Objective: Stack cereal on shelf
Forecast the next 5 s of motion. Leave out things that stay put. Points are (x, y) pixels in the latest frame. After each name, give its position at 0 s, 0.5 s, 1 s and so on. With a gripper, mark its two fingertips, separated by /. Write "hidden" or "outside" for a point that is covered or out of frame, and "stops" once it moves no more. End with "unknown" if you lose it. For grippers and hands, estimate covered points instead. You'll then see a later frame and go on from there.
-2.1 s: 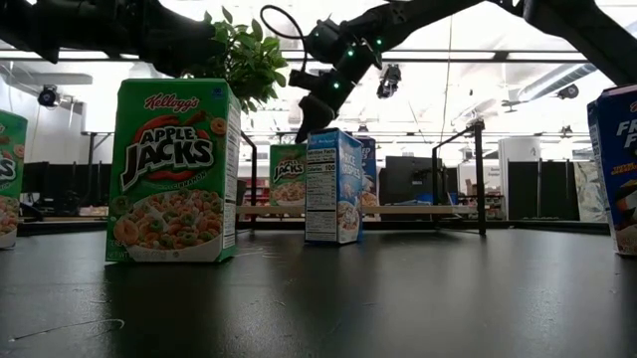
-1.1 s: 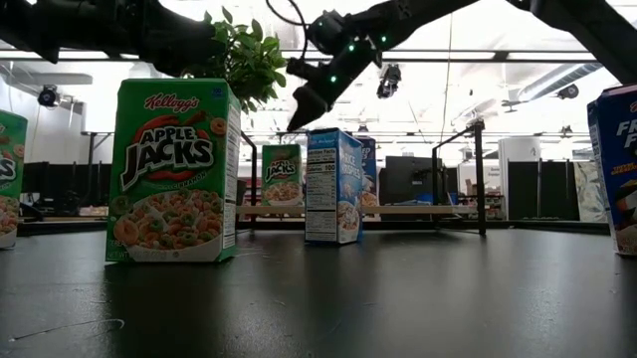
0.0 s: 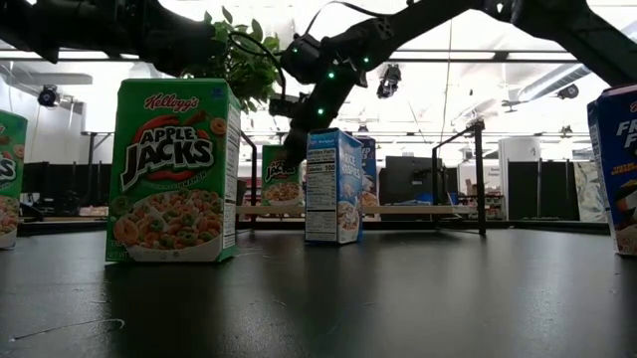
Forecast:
left gripper: (225, 47)/(216, 52) (225, 47)/(216, 52) (225, 47)/(216, 52) (254, 66)/(247, 70) (284, 108)/(280, 111) (294, 140)/(290, 142) (291, 147)/(287, 148) (288, 147)/(283, 148) (285, 148)/(281, 149) (288, 150)/(284, 151) (289, 145)/(285, 146)
right gripper: (284, 168)/(288, 169) (288, 170)/(292, 171) (287, 161)/(291, 162) (312, 109)/(315, 111) (331, 87)/(334, 89) (335, 92)/(338, 94) (332, 99)/(335, 100) (328, 104)/(331, 106) stops

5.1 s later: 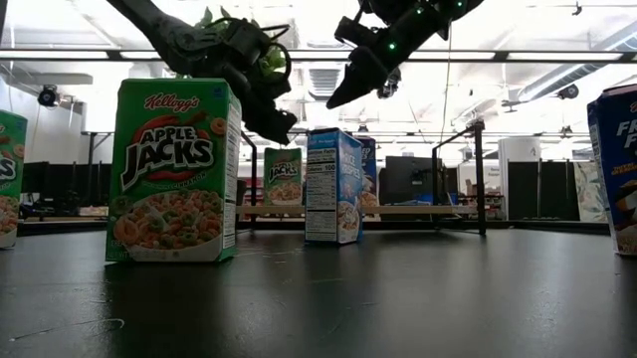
left gripper: (289, 143)/(285, 144) (295, 134)/(290, 135) (292, 133)/(287, 134) (290, 131)/(285, 132) (285, 125)/(280, 126) (271, 99)/(265, 101) (257, 73)/(251, 76) (252, 63)/(245, 66) stops
right gripper: (326, 106)/(329, 108) (334, 98)/(337, 100) (338, 102)/(341, 104) (342, 105)/(345, 107) (343, 110)/(346, 112) (335, 121)/(339, 123) (328, 133)/(331, 135) (331, 133)/(334, 135) (342, 134)/(345, 136) (352, 156)/(356, 158) (354, 158)/(358, 160)

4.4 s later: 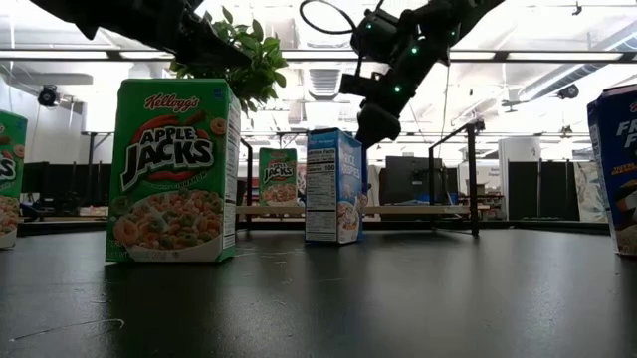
light blue Rice Krispies box: (333, 187) (333, 187) (333, 187) (333, 187) (333, 187) (333, 187) (333, 187) (333, 187) (340, 175) (357, 144) (401, 134)
right gripper: (351, 155)/(355, 157) (353, 158)/(357, 160) (353, 162)/(357, 164) (351, 168)/(355, 170) (349, 171)/(353, 173) (343, 135)/(347, 137) (335, 106)/(336, 80) (344, 136)/(328, 118) (352, 141)/(330, 129) (359, 106)/(347, 97) (400, 106)/(397, 101)

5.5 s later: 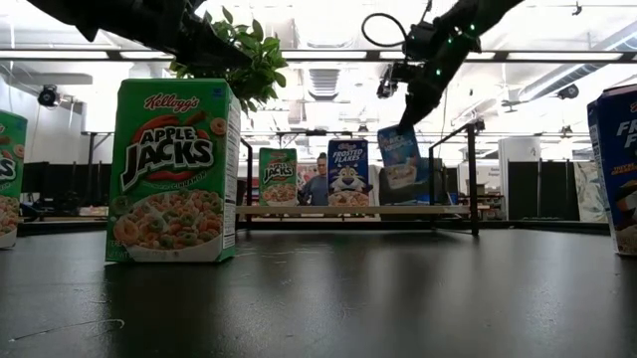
light blue Rice Krispies box: (401, 156) (404, 177) stops
right gripper: (399, 134)/(402, 131) (397, 141)/(401, 142) (398, 145)/(402, 146) (399, 148)/(403, 149) (398, 140)/(402, 141) (396, 131)/(400, 132) (405, 146)/(409, 147) (414, 161)/(418, 161) (409, 163)/(413, 163) (403, 165)/(407, 165) (401, 157)/(405, 157)

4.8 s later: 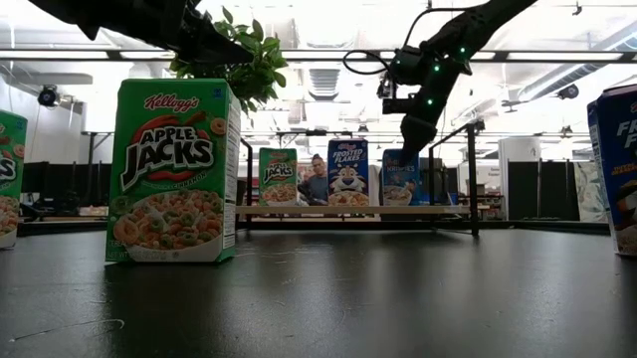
dark blue Frosted Flakes box: (635, 171) (635, 171) (635, 171) (635, 171) (635, 171) (635, 171) (635, 171) (635, 171) (556, 143) (476, 116) (423, 127)
right gripper: (400, 166)/(404, 166) (402, 144)/(406, 144) (404, 123)/(408, 122) (409, 96)/(426, 94) (545, 59)/(519, 50) (624, 34)/(542, 14) (635, 55)/(547, 31) (635, 87)/(550, 61) (559, 82)/(518, 65) (481, 78)/(486, 69) (429, 101)/(439, 93)

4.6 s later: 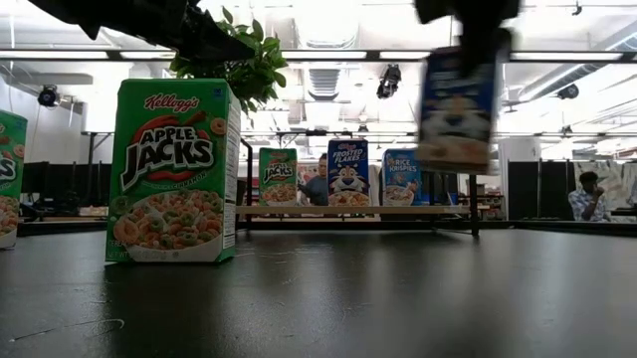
dark blue Frosted Flakes box: (460, 110) (414, 132) (369, 153) (350, 167) stops
left gripper: (256, 54)/(249, 58) (256, 54)/(249, 58) (256, 54)/(249, 58) (256, 54)/(249, 58) (256, 54)/(249, 58) (255, 48)/(242, 55) (249, 22)/(210, 42) (235, 19)/(194, 44) (200, 49)/(171, 60) (187, 80)/(198, 80) (182, 80)/(203, 92)
right gripper: (466, 78)/(480, 70) (420, 107)/(429, 99) (374, 136)/(379, 128) (354, 154)/(358, 147) (354, 152)/(357, 146) (356, 129)/(359, 127) (362, 85)/(365, 83) (369, 53)/(373, 54) (360, 33)/(363, 34) (357, 42)/(361, 45) (357, 46)/(361, 49)

